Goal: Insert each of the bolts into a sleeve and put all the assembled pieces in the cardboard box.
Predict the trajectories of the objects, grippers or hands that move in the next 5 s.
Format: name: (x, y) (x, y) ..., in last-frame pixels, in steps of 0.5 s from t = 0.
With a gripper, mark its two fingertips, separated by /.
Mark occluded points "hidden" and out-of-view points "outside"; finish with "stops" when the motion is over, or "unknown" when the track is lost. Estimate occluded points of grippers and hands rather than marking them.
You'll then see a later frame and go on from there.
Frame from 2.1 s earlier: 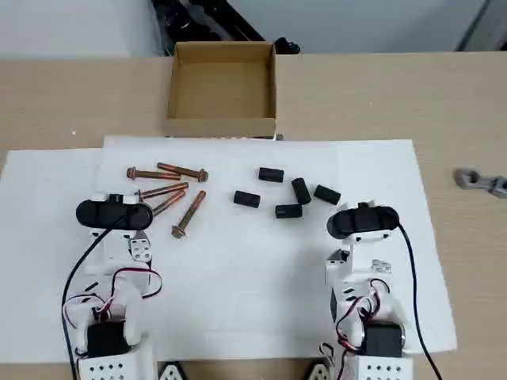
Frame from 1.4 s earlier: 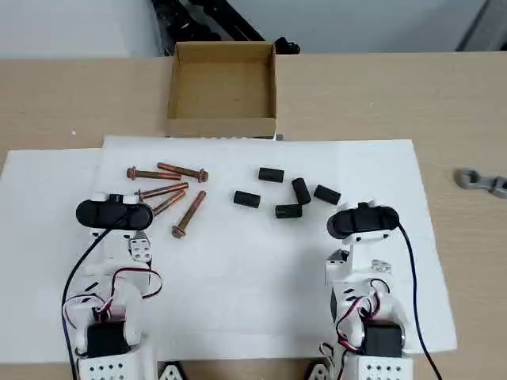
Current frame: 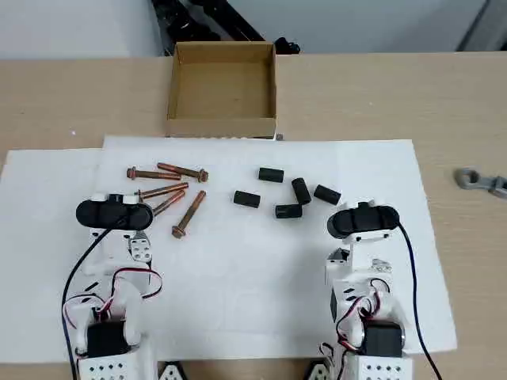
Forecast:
left gripper: (128, 219)/(133, 219) (131, 219)/(136, 219) (131, 219)/(137, 219) (131, 219)/(137, 219) (135, 224)/(140, 226) (128, 208)/(135, 209) (128, 178)/(135, 181) (163, 156)/(170, 165) (173, 156)/(178, 168) (179, 160)/(181, 174) (185, 164)/(184, 179)
right gripper: (345, 230)/(352, 230) (345, 230)/(352, 230) (346, 232)/(352, 231) (347, 236)/(354, 235) (350, 231)/(356, 230) (343, 216)/(350, 214) (332, 200)/(339, 198) (349, 200)/(356, 198) (349, 202)/(356, 200) (345, 205)/(353, 202) (341, 208)/(349, 205)

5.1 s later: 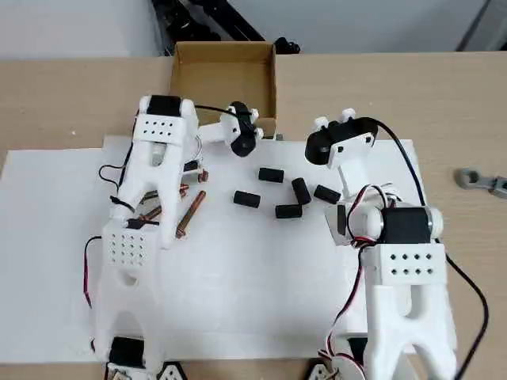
copper flange bolt: (183, 171) hidden hidden (176, 150) (153, 133) (126, 135) (113, 174) (116, 199) stops
left gripper: (186, 165)/(185, 180) (187, 167)/(185, 178) (187, 167)/(185, 176) (178, 149)/(182, 157) (150, 125)/(158, 128) (121, 130)/(132, 130) (107, 177)/(121, 177) (109, 203)/(122, 203) stops
right gripper: (341, 208)/(348, 206) (341, 208)/(348, 206) (341, 208)/(348, 206) (341, 208)/(348, 206) (323, 189)/(334, 186) (303, 174)/(320, 171) (292, 179)/(315, 175) (291, 187)/(316, 183) (286, 189)/(314, 185) (286, 194)/(316, 189) (290, 195)/(315, 191)

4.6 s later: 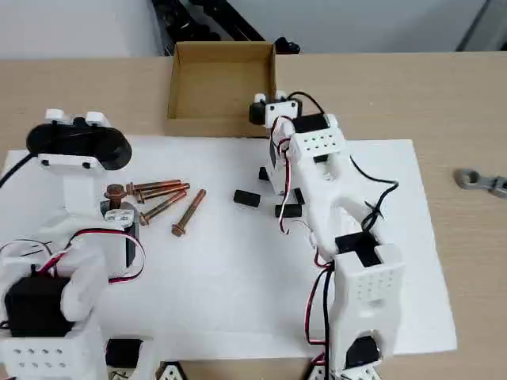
copper flange bolt: (116, 199) (116, 199) (116, 199) (116, 199) (115, 191) (122, 168) (146, 144) (170, 126) (194, 117) (218, 108) (273, 119)
black cylindrical sleeve: (301, 191) (302, 192) (304, 193) (303, 188) (302, 184) hidden hidden (333, 208) (309, 200) (284, 192) hidden
left gripper: (109, 203)/(123, 203) (109, 203)/(123, 203) (109, 203)/(123, 203) (109, 203)/(123, 203) (107, 193)/(121, 194) (114, 168)/(129, 169) (138, 144)/(155, 145) (162, 125)/(181, 127) (183, 116)/(209, 117) (205, 107)/(236, 107) (260, 117)/(288, 121)
right gripper: (286, 195)/(316, 190) (291, 195)/(315, 191) (295, 196)/(314, 192) (295, 191)/(312, 187) (298, 168)/(315, 164) (309, 154)/(329, 149) (321, 186)/(345, 179) (318, 203)/(344, 193) (294, 195)/(318, 184) (270, 188)/(292, 174) (255, 195)/(277, 186)

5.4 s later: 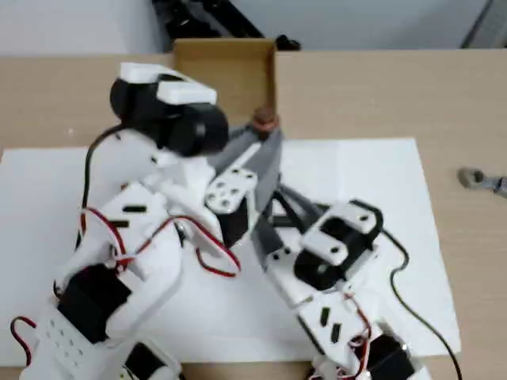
copper flange bolt: (264, 127) (261, 133) (261, 133) (261, 134) (269, 143) (273, 150) (276, 158) (272, 178) (268, 188) (265, 185) (265, 133)
black cylindrical sleeve: hidden (270, 194) (270, 194) (270, 194) hidden hidden hidden (271, 193) (269, 194) (265, 191) (265, 141)
left gripper: (251, 127)/(279, 131) (249, 131)/(275, 135) (249, 132)/(275, 135) (249, 133)/(276, 135) (257, 143)/(282, 146) (262, 151)/(284, 154) (265, 159)/(290, 161) (258, 176)/(296, 181) (255, 176)/(292, 194) (244, 174)/(282, 193) (174, 149)/(185, 152)
right gripper: (257, 192)/(278, 183) (258, 190)/(277, 178) (258, 190)/(277, 178) (258, 190)/(278, 179) (260, 191)/(280, 180) (260, 191)/(280, 180) (260, 192)/(280, 180) (259, 191)/(280, 180) (257, 191)/(279, 180) (252, 188)/(277, 176) (252, 135)/(277, 123)

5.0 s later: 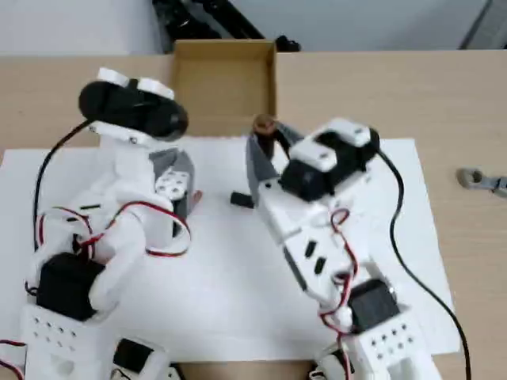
copper flange bolt: (265, 133) (258, 94) (252, 55) (247, 52) hidden hidden hidden (254, 87) (260, 86) stops
black cylindrical sleeve: (265, 141) (259, 100) (253, 60) (248, 56) hidden hidden hidden (254, 87) (260, 86) stops
left gripper: (174, 149)/(185, 152) (147, 159)/(157, 162) (120, 170)/(130, 171) (109, 174)/(119, 175) (110, 174)/(119, 175) (113, 178)/(122, 178) (119, 186)/(128, 185) (122, 194)/(134, 193) (129, 199)/(147, 199) (141, 206)/(162, 205) (152, 215)/(176, 215)
right gripper: (252, 135)/(277, 123) (246, 95)/(270, 87) (241, 56)/(263, 50) (237, 53)/(258, 48) (235, 60)/(264, 54) (235, 62)/(272, 55) (244, 77)/(278, 70) (272, 111)/(298, 106) (305, 166)/(324, 163) (315, 213)/(331, 208) (316, 224)/(328, 219)

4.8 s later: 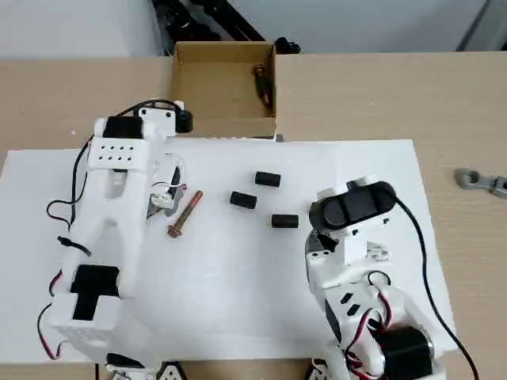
copper flange bolt: (185, 215) (185, 215) (185, 214) (185, 214) (183, 209) (179, 197) (178, 193) (187, 223) (196, 252) stops
left gripper: (148, 217)/(170, 215) (158, 211)/(186, 215) (164, 215)/(186, 220) (170, 219)/(187, 225) (170, 217)/(183, 225) (162, 206)/(171, 216) (159, 201)/(164, 214) (172, 224)/(175, 239) (185, 246)/(185, 264) (180, 232)/(181, 251) (175, 229)/(198, 237)

